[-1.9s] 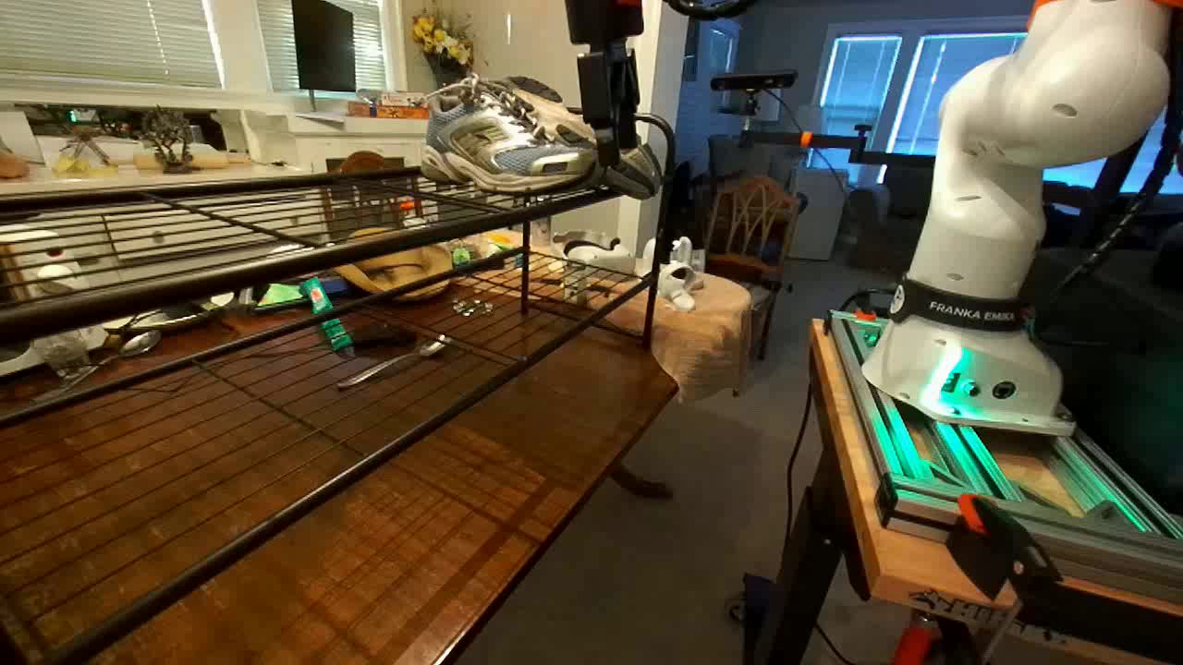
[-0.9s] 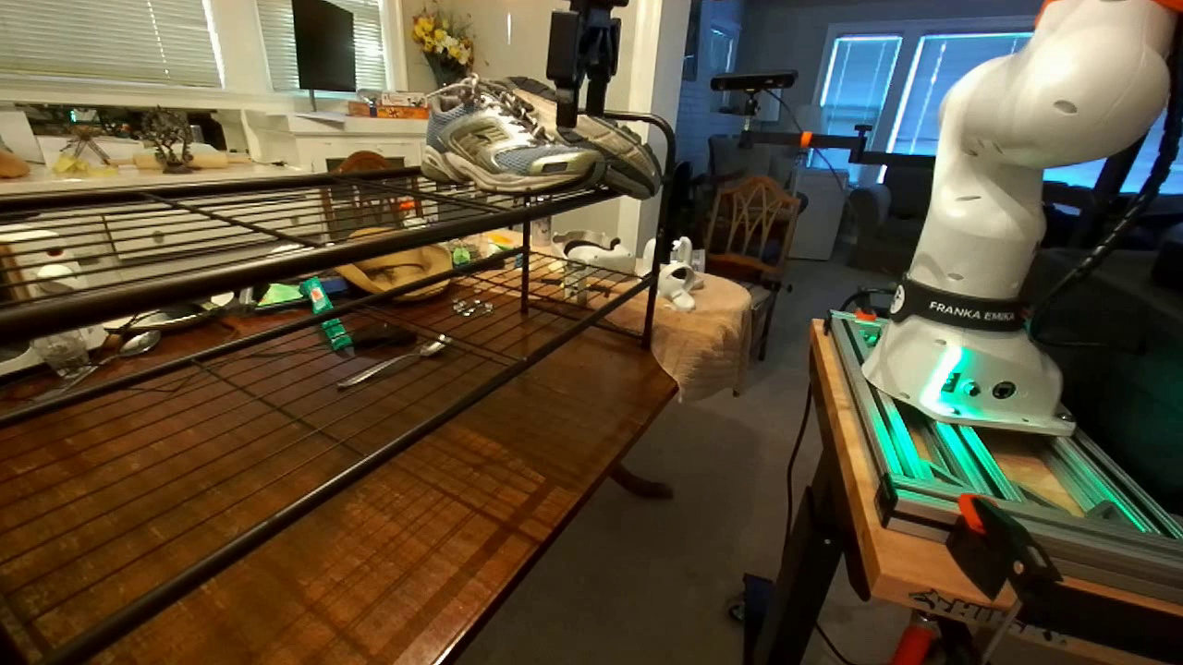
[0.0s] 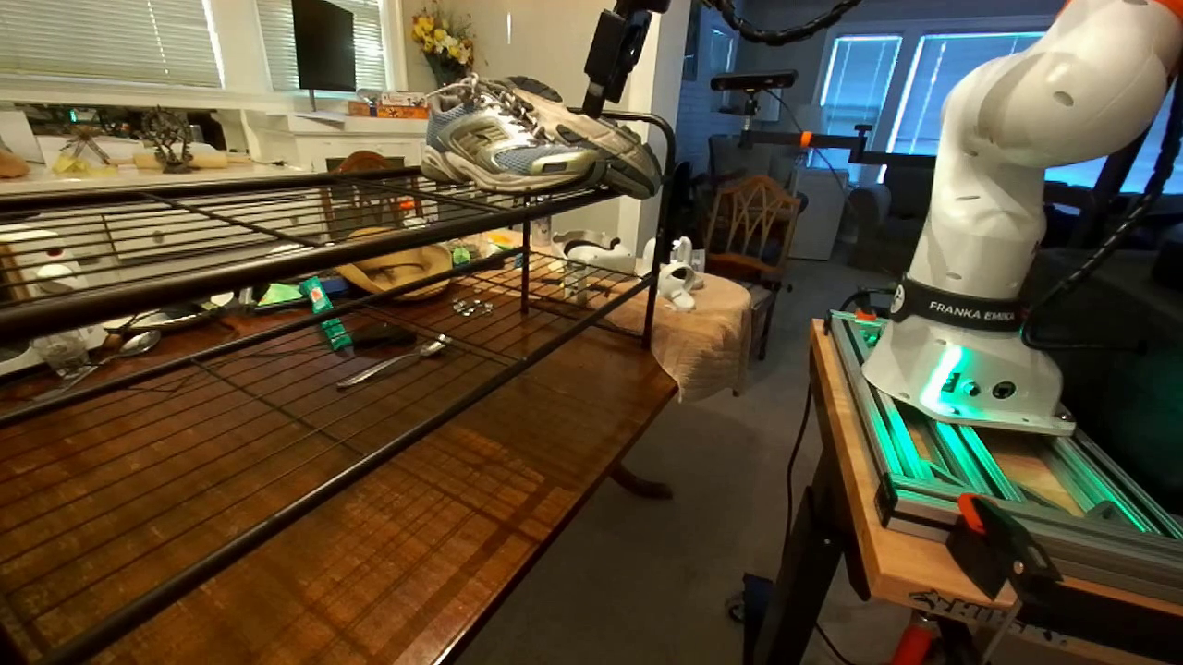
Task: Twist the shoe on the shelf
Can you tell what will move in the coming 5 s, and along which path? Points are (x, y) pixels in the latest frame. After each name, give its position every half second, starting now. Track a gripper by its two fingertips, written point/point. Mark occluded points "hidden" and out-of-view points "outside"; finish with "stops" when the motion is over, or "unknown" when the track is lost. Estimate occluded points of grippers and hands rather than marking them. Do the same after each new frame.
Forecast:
gripper: (609, 101)/(591, 117) (623, 117)/(612, 131) (629, 113)/(626, 130) (637, 116)/(632, 138) (635, 134)/(623, 152) (611, 147)/(589, 158) (595, 156)/(578, 162) (596, 147)/(587, 153) (599, 143)/(594, 151) (588, 139)/(593, 154) (571, 103)/(599, 141)

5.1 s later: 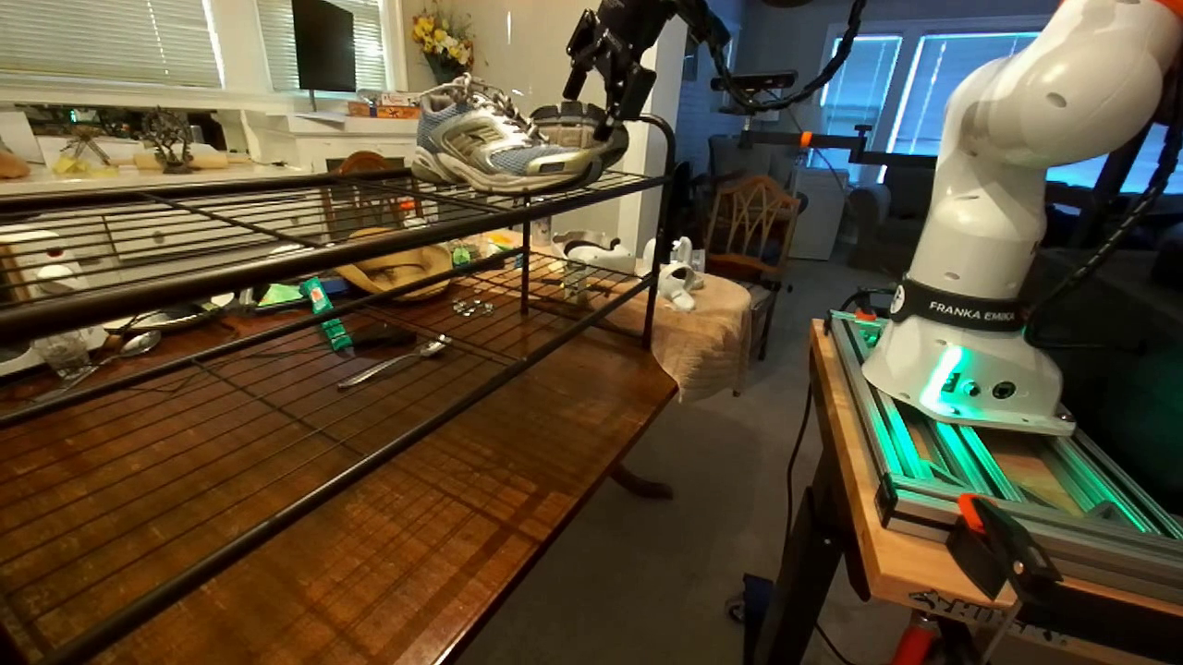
white and blue sneaker with dark sole: (556, 142) (557, 142) (560, 142) (560, 142) (557, 136) (553, 124) (551, 117) (547, 113) (544, 106) (538, 108) (532, 111)
gripper: (568, 99)/(597, 139) (561, 85)/(586, 125) (585, 80)/(589, 112) (601, 119)/(587, 139) (592, 135)/(578, 142) (578, 112)/(573, 120) (573, 108)/(576, 119) (575, 100)/(584, 111) (571, 91)/(585, 103) (566, 85)/(588, 98) (551, 89)/(610, 109)

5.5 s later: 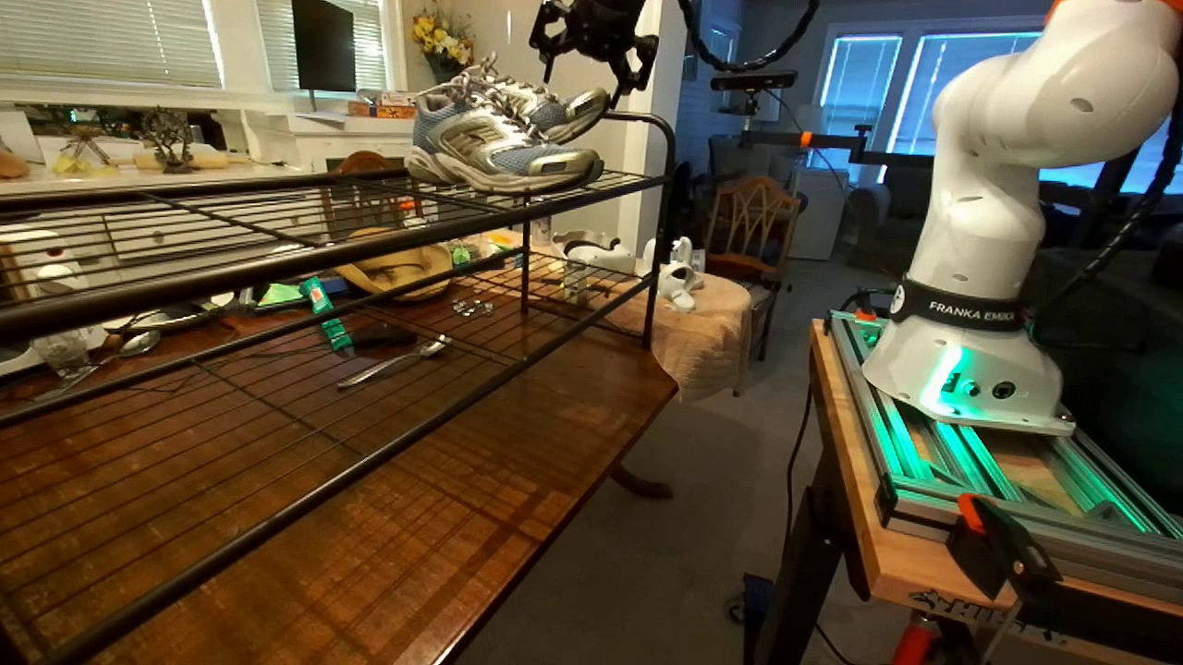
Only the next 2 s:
white and blue sneaker with dark sole: (527, 115) (534, 127) (542, 140) stops
gripper: (548, 78)/(608, 102) (564, 44)/(622, 76) (579, 46)/(624, 81) (592, 68)/(617, 101) (600, 69)/(601, 92)

